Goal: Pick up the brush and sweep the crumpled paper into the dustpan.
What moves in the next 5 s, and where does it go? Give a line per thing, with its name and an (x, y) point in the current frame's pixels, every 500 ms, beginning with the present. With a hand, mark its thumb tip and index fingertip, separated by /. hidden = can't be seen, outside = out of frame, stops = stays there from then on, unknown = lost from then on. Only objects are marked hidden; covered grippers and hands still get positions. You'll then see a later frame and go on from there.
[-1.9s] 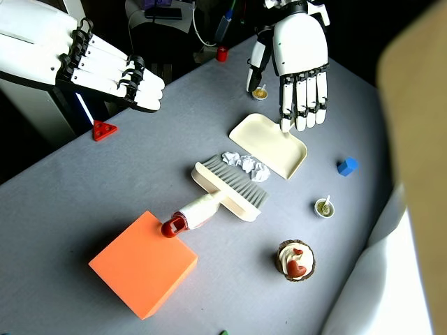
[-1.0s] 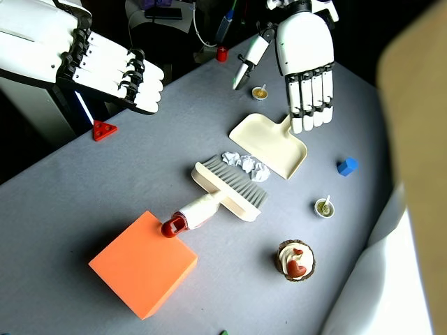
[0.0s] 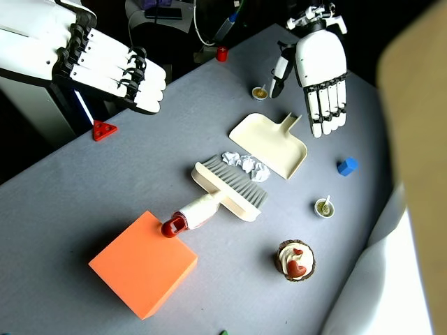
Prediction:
cream dustpan: (270, 144) (270, 144) (270, 144) (270, 144) (270, 144) (270, 144) (269, 144) (263, 136) (262, 138) (261, 144) (274, 154)
left robot hand: (110, 61)/(163, 74) (109, 63)/(161, 78) (109, 62)/(161, 75) (108, 61)/(161, 72) (108, 62)/(161, 74) (108, 62)/(161, 74) (108, 62)/(161, 73) (111, 68)/(165, 77) (132, 108)/(185, 123) (157, 151)/(212, 157) (167, 190)/(220, 194)
right robot hand: (272, 96)/(317, 136) (268, 103)/(316, 137) (271, 105)/(313, 136) (273, 106)/(309, 136) (270, 110)/(302, 138) (269, 113)/(298, 137) (270, 116)/(295, 135) (275, 115)/(290, 130) (275, 116)/(290, 132) (276, 123)/(291, 138) (289, 132)/(306, 146)

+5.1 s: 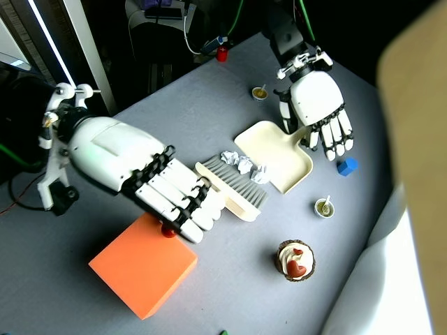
cream brush with red-tipped handle: (219, 194) (219, 194) (219, 194) (219, 194) (212, 193) (207, 191) (201, 184) (199, 184) (210, 171) (226, 164) (238, 161)
orange block: (143, 265) (143, 265) (143, 265) (143, 265) (137, 266) stops
left robot hand: (168, 193)/(221, 198) (176, 202)/(239, 201) (180, 211)/(250, 211) (184, 223)/(256, 214) (181, 231)/(222, 222) (173, 235)/(197, 227) (170, 223)/(193, 219) (175, 224)/(193, 216) (192, 211)/(204, 194) (212, 207)/(222, 185) (226, 204)/(236, 182)

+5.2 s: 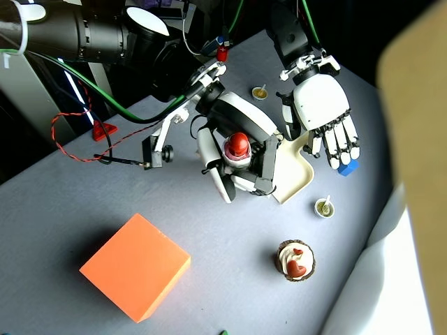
cream brush with red-tipped handle: (242, 161) (252, 164) (262, 167) (270, 161) (260, 160) (249, 159) (243, 154) (247, 148) (258, 140) (250, 138) (213, 139)
cream dustpan: (276, 163) (276, 163) (275, 163) (275, 163) (271, 164) (267, 164) stops
left robot hand: (229, 202)/(239, 180) (244, 204)/(252, 184) (251, 212)/(260, 191) (265, 208)/(273, 186) (254, 210)/(263, 187) (241, 209)/(250, 185) (235, 199)/(244, 177) (242, 188)/(251, 168) (258, 177)/(265, 156) (249, 177)/(257, 156) (205, 183)/(219, 165)

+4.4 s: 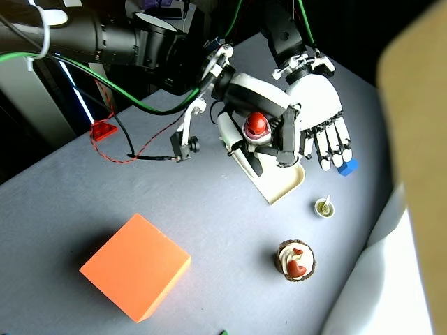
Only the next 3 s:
cream brush with red-tipped handle: (258, 137) (220, 139) (183, 141) (159, 151) (155, 173) (164, 168) (175, 184)
left robot hand: (258, 175)/(265, 154) (214, 182)/(226, 163) (170, 189)/(188, 172) (137, 201)/(160, 186) (122, 223)/(150, 208) (130, 192)/(159, 201) (136, 187)/(180, 200)
right robot hand: (287, 139)/(302, 154) (287, 138)/(302, 154) (287, 138)/(302, 153) (285, 138)/(304, 157) (281, 138)/(309, 166) (280, 139)/(310, 168) (287, 136)/(321, 165)

